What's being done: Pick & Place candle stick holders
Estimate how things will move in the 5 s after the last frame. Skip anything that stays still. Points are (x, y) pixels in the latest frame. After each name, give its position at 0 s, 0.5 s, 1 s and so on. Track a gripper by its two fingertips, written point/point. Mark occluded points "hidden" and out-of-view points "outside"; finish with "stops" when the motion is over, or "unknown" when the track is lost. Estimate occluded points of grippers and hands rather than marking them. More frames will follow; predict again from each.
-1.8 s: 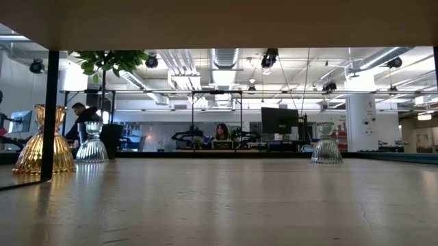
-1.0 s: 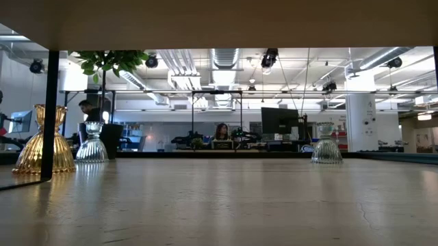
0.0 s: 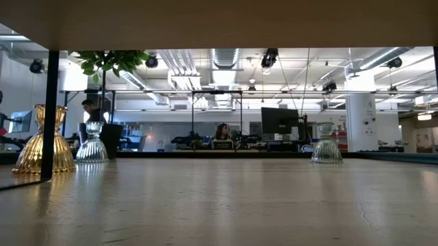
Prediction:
right gripper: outside outside outside outside outside outside outside (322, 61)/(326, 66) (321, 83)/(325, 87) (321, 107)/(328, 112) (325, 117)/(335, 122)

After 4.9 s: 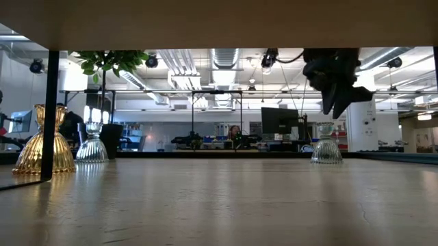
clear ribbed glass candlestick holder: (326, 145) (327, 145) (319, 115) (314, 96) hidden hidden hidden hidden hidden hidden hidden
right gripper: (325, 114)/(335, 119) (327, 129)/(335, 133) (322, 100)/(328, 104) (320, 82)/(324, 86) outside outside outside outside outside outside outside

